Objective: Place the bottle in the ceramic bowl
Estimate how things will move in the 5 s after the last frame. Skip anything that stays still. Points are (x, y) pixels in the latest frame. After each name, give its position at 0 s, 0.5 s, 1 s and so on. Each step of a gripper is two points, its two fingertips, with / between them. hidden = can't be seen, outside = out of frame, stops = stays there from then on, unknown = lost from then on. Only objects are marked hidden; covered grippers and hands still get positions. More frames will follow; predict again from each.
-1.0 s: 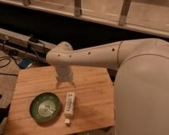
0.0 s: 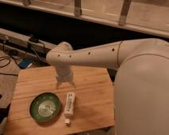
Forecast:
robot's right gripper: (59, 89)/(75, 87) (59, 89)/(75, 87) (59, 89)/(75, 87) (61, 87)/(78, 87) (67, 91)/(83, 91) (63, 95)/(79, 94) (63, 96)/(79, 94) (66, 97)/(82, 96) (68, 99)/(83, 99) (65, 100)/(80, 99) (63, 102)/(78, 101)

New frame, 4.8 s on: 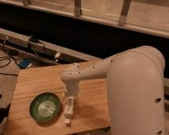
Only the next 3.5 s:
white plastic bottle: (69, 107) (70, 108) (69, 105) (68, 101) (58, 100) (50, 100) stops
robot's right gripper: (64, 101)/(78, 100) (65, 104)/(75, 103) (70, 105)/(71, 104) (69, 98)/(70, 98) (59, 92)/(60, 91) (48, 97)/(49, 96) (44, 99)/(53, 95) (38, 100)/(58, 93)

